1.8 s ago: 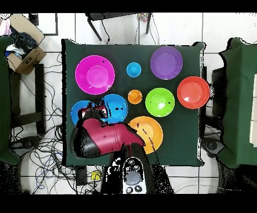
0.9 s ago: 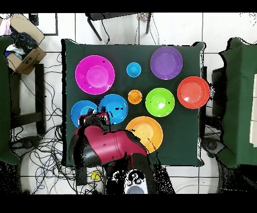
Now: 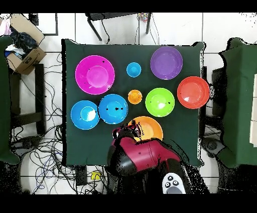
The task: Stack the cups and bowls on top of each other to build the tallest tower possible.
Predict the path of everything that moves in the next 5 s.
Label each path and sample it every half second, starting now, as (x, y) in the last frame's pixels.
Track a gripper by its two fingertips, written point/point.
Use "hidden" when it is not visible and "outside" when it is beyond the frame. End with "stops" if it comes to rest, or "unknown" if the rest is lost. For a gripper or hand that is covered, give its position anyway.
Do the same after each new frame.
gripper: (124, 122)/(132, 120) (128, 129)/(136, 126) (130, 132)/(137, 129) (131, 133)/(138, 130) (129, 132)/(136, 129) (132, 129)/(139, 126) (134, 123)/(141, 120) (127, 124)/(134, 121) (124, 129)/(131, 125) (127, 134)/(134, 131) (126, 137)/(132, 133)

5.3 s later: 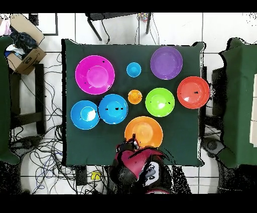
gripper: (126, 138)/(133, 135) (127, 140)/(133, 138) (125, 140)/(131, 137) (128, 136)/(135, 133) (132, 132)/(139, 130) (129, 132)/(136, 130) (123, 135)/(131, 132) (122, 137)/(129, 135) (124, 141)/(131, 139) (125, 143)/(132, 141) (125, 146)/(132, 144)

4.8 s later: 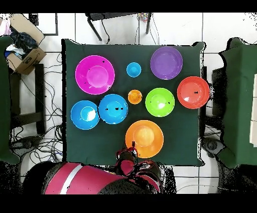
large orange bowl: (145, 139) (145, 139) (144, 140) (144, 140) (148, 140) (147, 139) (137, 134) (125, 126) (119, 120) (117, 119) (115, 118)
gripper: (125, 144)/(132, 142) (125, 147)/(132, 145) (128, 150)/(133, 148) (131, 146)/(131, 146) (131, 141)/(131, 141) (131, 139)/(131, 139) (117, 133)/(117, 133) (105, 125)/(105, 125) (100, 120)/(100, 120) stops

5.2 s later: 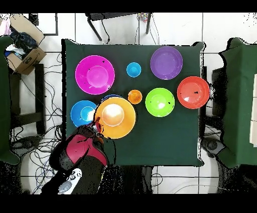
large orange bowl: (115, 118) (111, 114) (111, 109) (113, 109) stops
gripper: (97, 117)/(97, 117) (93, 113)/(93, 113) (93, 108)/(93, 108) (95, 108)/(95, 108) (97, 110)/(97, 110) (99, 112)/(99, 112) (99, 113)/(99, 113) (95, 113)/(102, 111) (90, 108)/(97, 106) (90, 101)/(98, 100) (113, 92)/(122, 92)

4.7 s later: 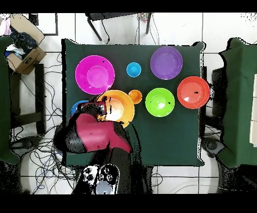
gripper: (96, 97)/(105, 96) (121, 90)/(130, 90) (119, 90)/(127, 89) (104, 89)/(113, 88) (107, 76)/(115, 75) (114, 65)/(122, 64) (118, 66)/(126, 64) (121, 72)/(128, 69) (122, 74)/(130, 71) stops

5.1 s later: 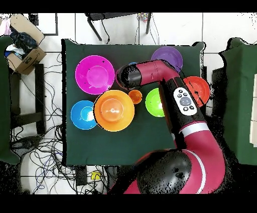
small blue cup: (134, 70) (134, 70) (134, 70) (134, 70) (134, 70) (134, 70) (134, 70) (134, 72) (134, 74) (136, 75) (137, 77)
gripper: (124, 75)/(131, 72) (124, 76)/(131, 73) (127, 77)/(133, 73) (127, 76)/(134, 73) (126, 76)/(133, 73) (125, 76)/(131, 73) (124, 78)/(131, 74) (126, 80)/(133, 76) (130, 78)/(131, 77) (131, 75)/(131, 75) (132, 80)/(132, 80)

